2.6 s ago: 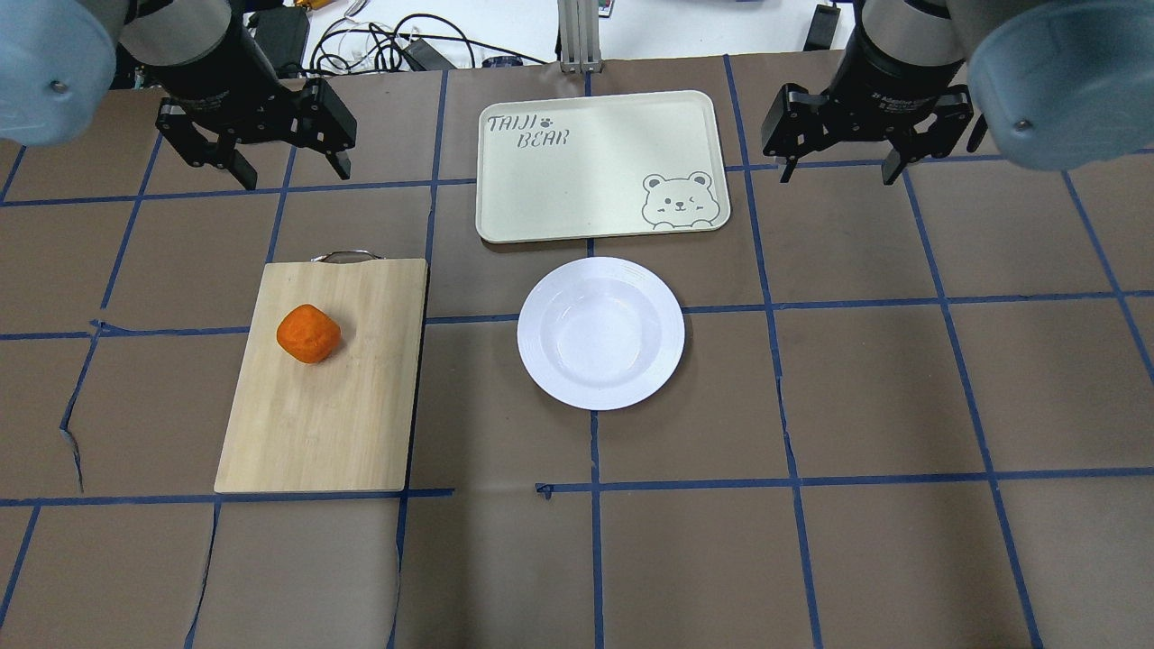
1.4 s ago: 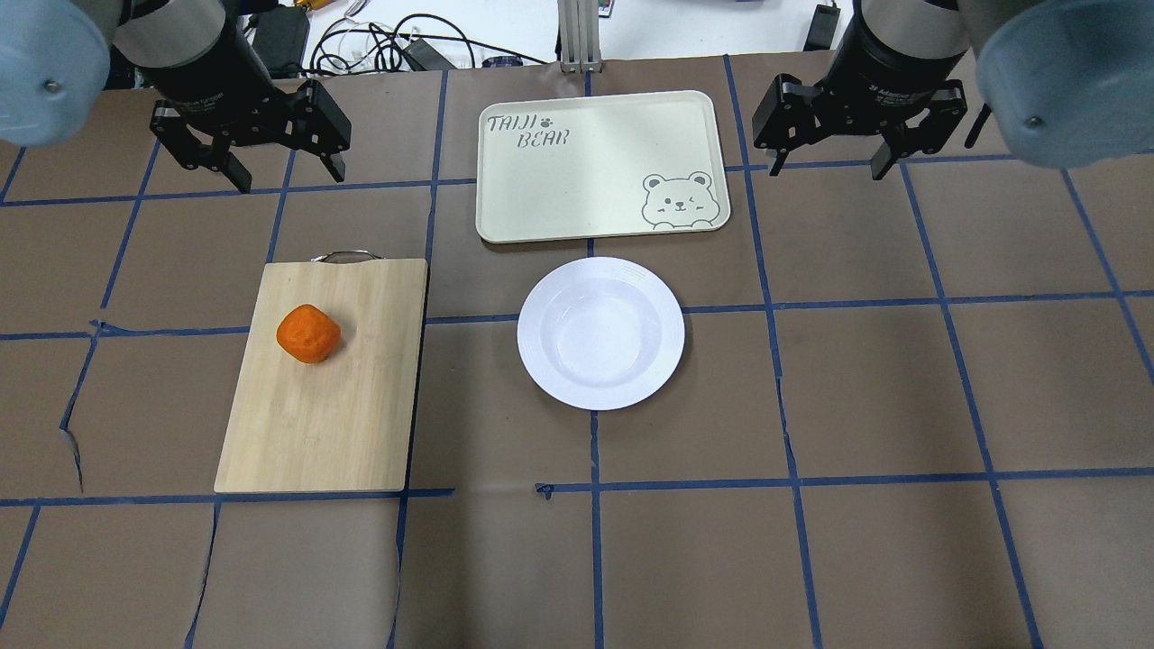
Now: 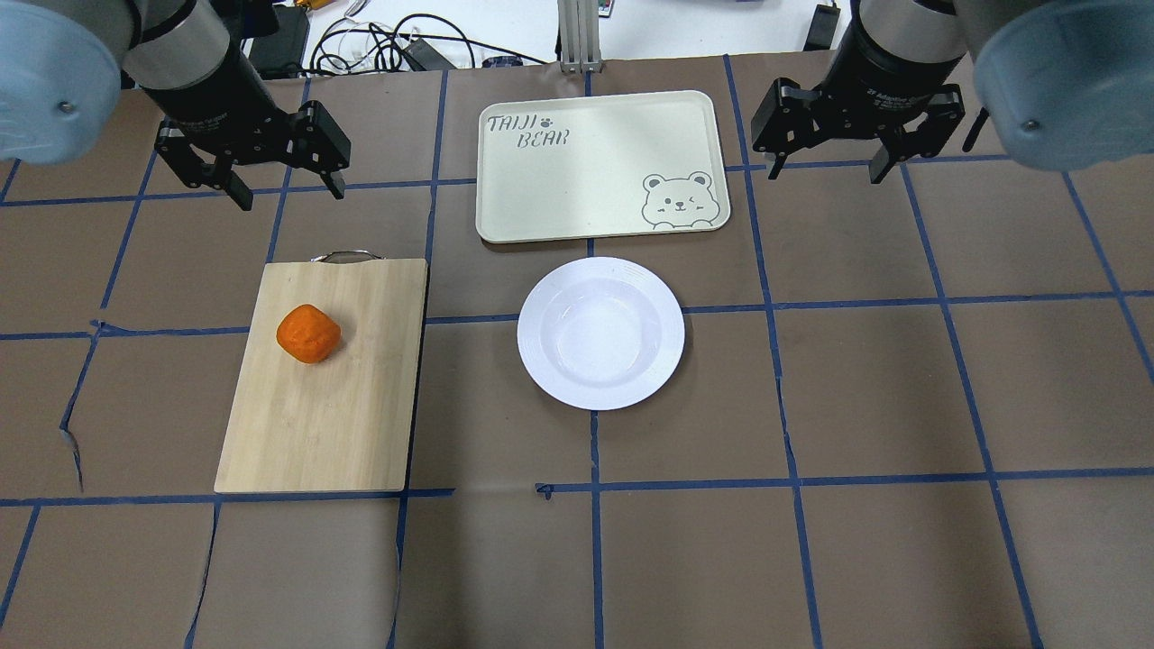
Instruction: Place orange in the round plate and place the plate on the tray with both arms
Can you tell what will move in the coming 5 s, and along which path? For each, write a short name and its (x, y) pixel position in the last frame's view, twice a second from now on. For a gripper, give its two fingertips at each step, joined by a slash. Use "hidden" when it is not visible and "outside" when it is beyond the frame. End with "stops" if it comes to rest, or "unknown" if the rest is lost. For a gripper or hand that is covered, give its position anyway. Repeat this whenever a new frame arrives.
robot's left gripper: (253, 203)/(337, 192) (250, 199)/(335, 187) (247, 196)/(332, 184) (246, 196)/(331, 184) (244, 192)/(330, 180) (240, 184)/(327, 172) (245, 195)/(330, 183) (227, 227)/(308, 211) (220, 291)/(298, 280) (254, 312)/(324, 300) (271, 330)/(338, 319)

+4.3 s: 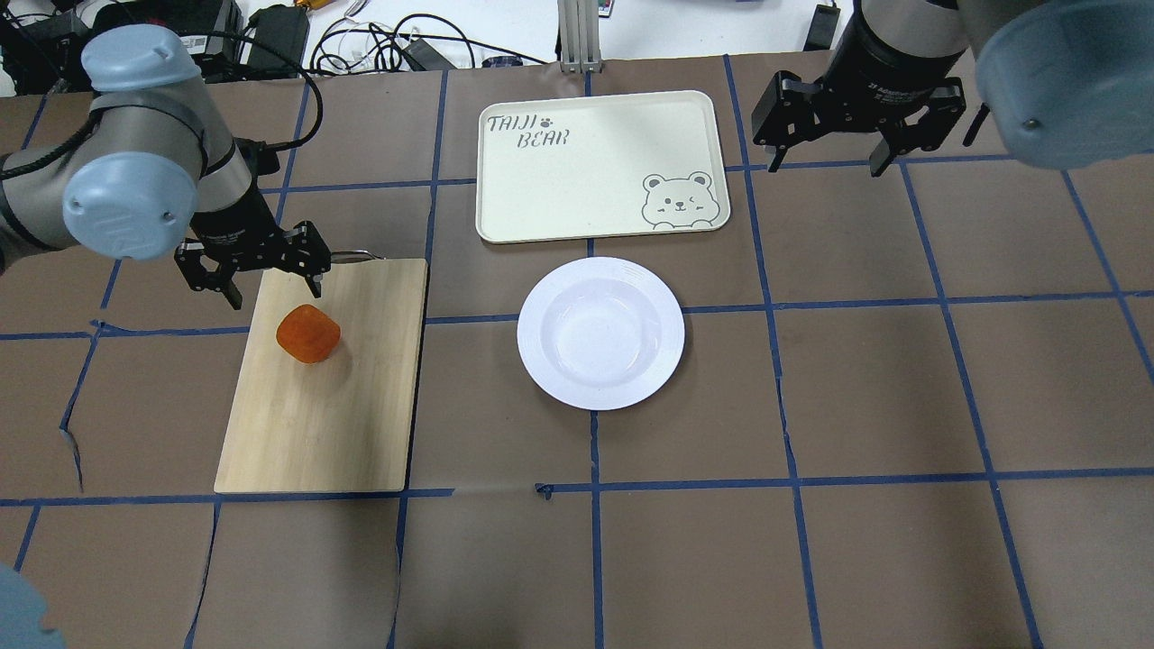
orange: (308, 334) (308, 334) (308, 334) (308, 326) (307, 318) (363, 264) (481, 249) (577, 279) (604, 312) stops
robot's left gripper: (242, 303)/(315, 291) (264, 323)/(332, 312) (275, 334)/(341, 323) (278, 332)/(341, 322) (280, 322)/(336, 312) (313, 263)/(369, 245) (466, 251)/(516, 222) (565, 297)/(613, 267) (567, 305)/(622, 270) (516, 263)/(579, 231) (371, 208)/(443, 185)
robot's right gripper: (775, 164)/(869, 169) (775, 166)/(869, 172) (775, 167)/(868, 173) (775, 168)/(868, 174) (775, 168)/(868, 174) (776, 168)/(869, 173) (780, 168)/(873, 174) (781, 170)/(874, 176) (782, 170)/(875, 176) (783, 168)/(876, 174) (762, 162)/(846, 176)

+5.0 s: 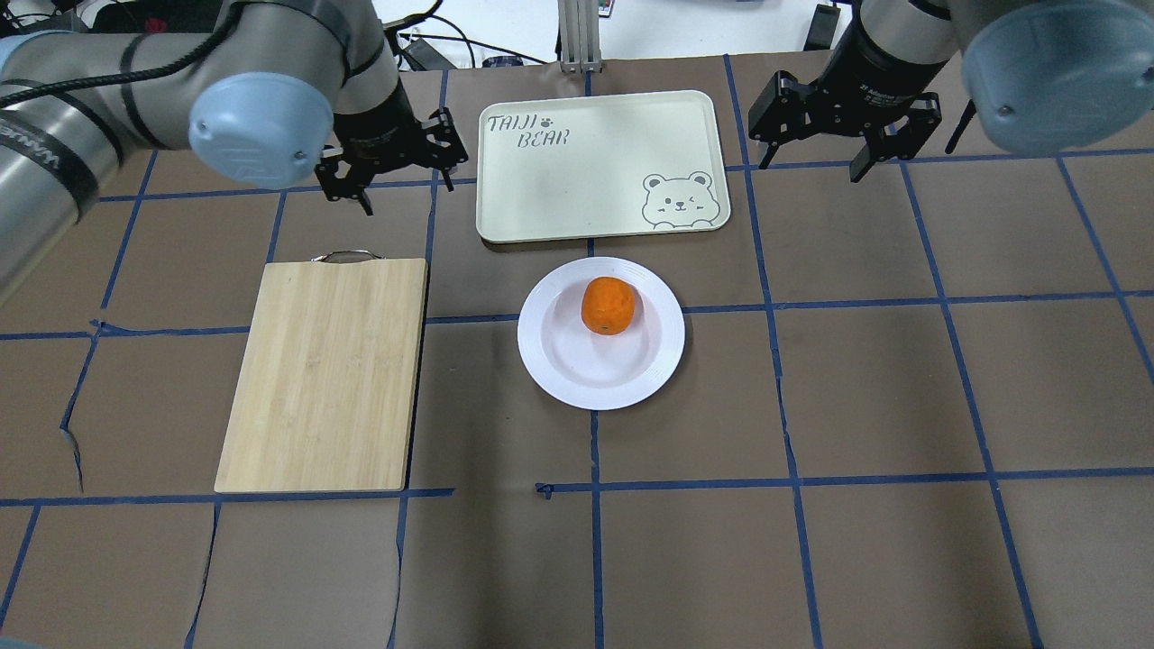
orange: (608, 305) (609, 307) (610, 308) (611, 308) (611, 308) (611, 308) (600, 306) (586, 296) (593, 227) (600, 149) (601, 136)
white round plate: (600, 334) (600, 334) (600, 334) (600, 334) (600, 334) (600, 334) (598, 333) (594, 322) (604, 254) (615, 174) (620, 156)
robot's left gripper: (371, 208)/(443, 185) (234, 209)/(316, 198) (259, 204)/(338, 193) (278, 192)/(355, 186) (280, 185)/(360, 179) (280, 195)/(359, 195) (280, 200)/(359, 201) (277, 206)/(357, 206) (279, 215)/(359, 215) stops
robot's right gripper: (762, 162)/(846, 176) (714, 204)/(781, 220) (677, 279)/(735, 297) (640, 316)/(696, 333) (633, 337)/(688, 353) (634, 335)/(680, 351) (638, 336)/(664, 348) (638, 332)/(644, 335) (654, 267)/(658, 269) (662, 172)/(666, 174) (664, 166)/(667, 168)

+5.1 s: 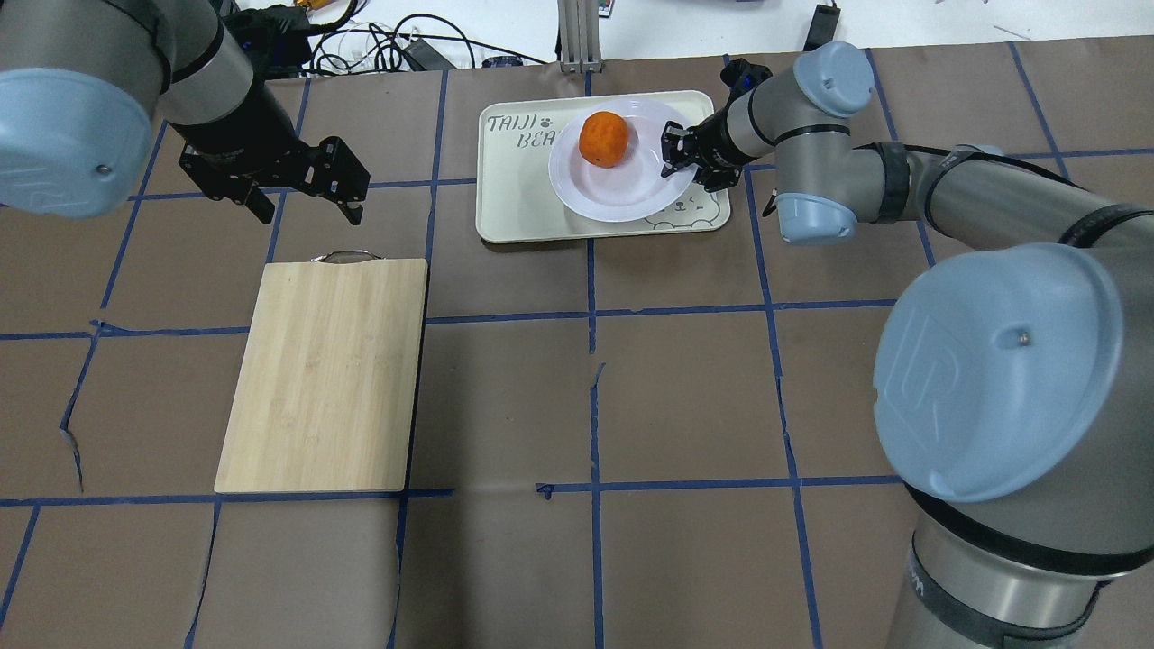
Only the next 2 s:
robot's right gripper: (667, 169)/(670, 171) (669, 168)/(682, 176) (673, 129)/(723, 154) (733, 98)/(804, 111) (773, 123)/(866, 128)

